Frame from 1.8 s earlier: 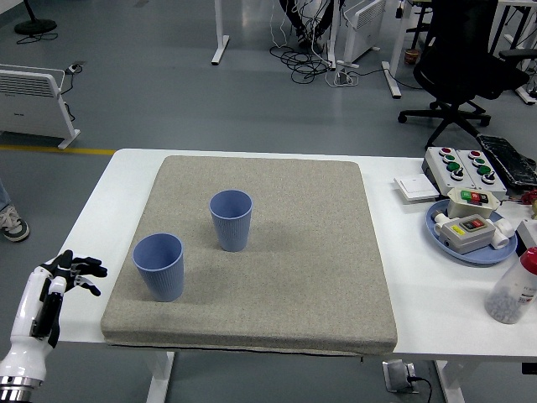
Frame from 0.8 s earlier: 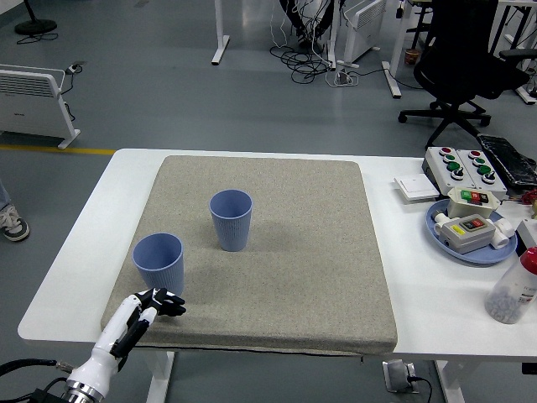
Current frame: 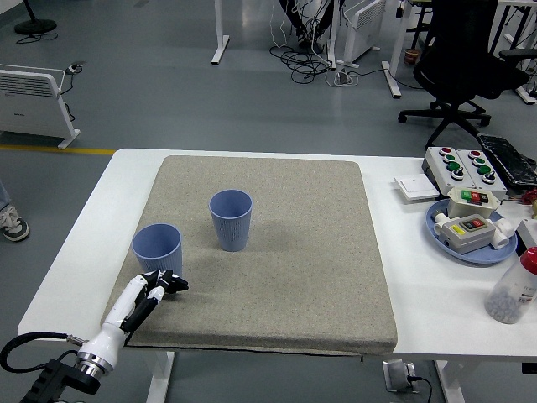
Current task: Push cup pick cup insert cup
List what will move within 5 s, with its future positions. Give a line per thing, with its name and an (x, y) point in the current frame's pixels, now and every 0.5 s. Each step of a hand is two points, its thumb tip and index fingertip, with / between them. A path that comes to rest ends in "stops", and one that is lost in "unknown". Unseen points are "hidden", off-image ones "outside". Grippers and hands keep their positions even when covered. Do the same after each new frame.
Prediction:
blue ribbed cup: (158, 257) (160, 243) (160, 231) (161, 223) (163, 216) (166, 211) stops
white and black robot hand: (169, 271)/(186, 284) (172, 253)/(188, 264) (168, 238)/(182, 251) (170, 230)/(182, 243) (176, 224)/(187, 237) (180, 218)/(190, 230) (189, 205)/(196, 208) (222, 218)/(227, 183) (245, 235)/(249, 173) (239, 231)/(242, 178) (235, 232)/(240, 187)

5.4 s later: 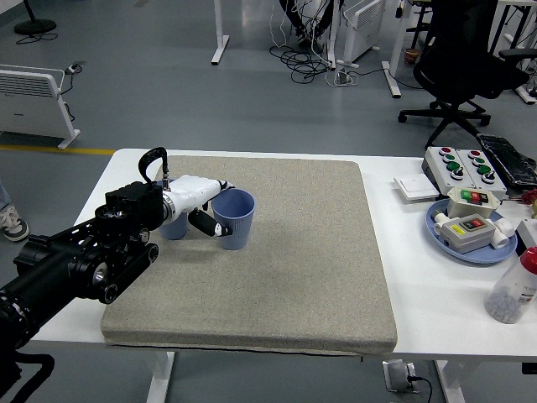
blue ribbed cup: (233, 218) (237, 214) (229, 178) (190, 134) (156, 139) (156, 155) (153, 164) (154, 173) (160, 188) (165, 201) (165, 201)
white and black robot hand: (231, 232)/(234, 187) (237, 226)/(236, 182) (230, 191)/(227, 145) (191, 148)/(185, 99) (159, 152)/(151, 104) (158, 168)/(151, 121) (156, 176)/(149, 131) (156, 184)/(148, 141) (162, 186)/(152, 143) (142, 160)/(134, 125) (83, 103)/(81, 98)

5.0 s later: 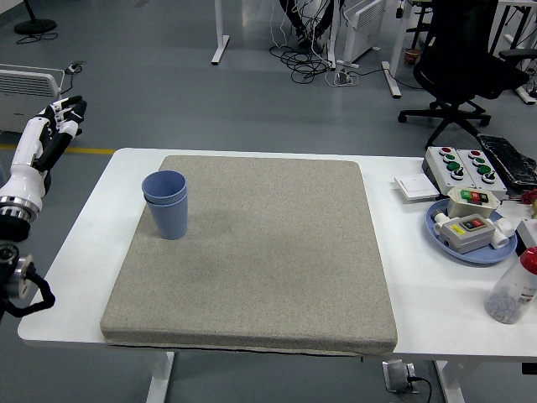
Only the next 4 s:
white and black robot hand: (83, 103)/(81, 98) (12, 201)/(36, 196) (9, 201)/(31, 196) (11, 203)/(30, 199) (16, 204)/(37, 200) (20, 205)/(41, 201) (21, 206)/(42, 203) (18, 210)/(38, 207) (18, 210)/(37, 207)

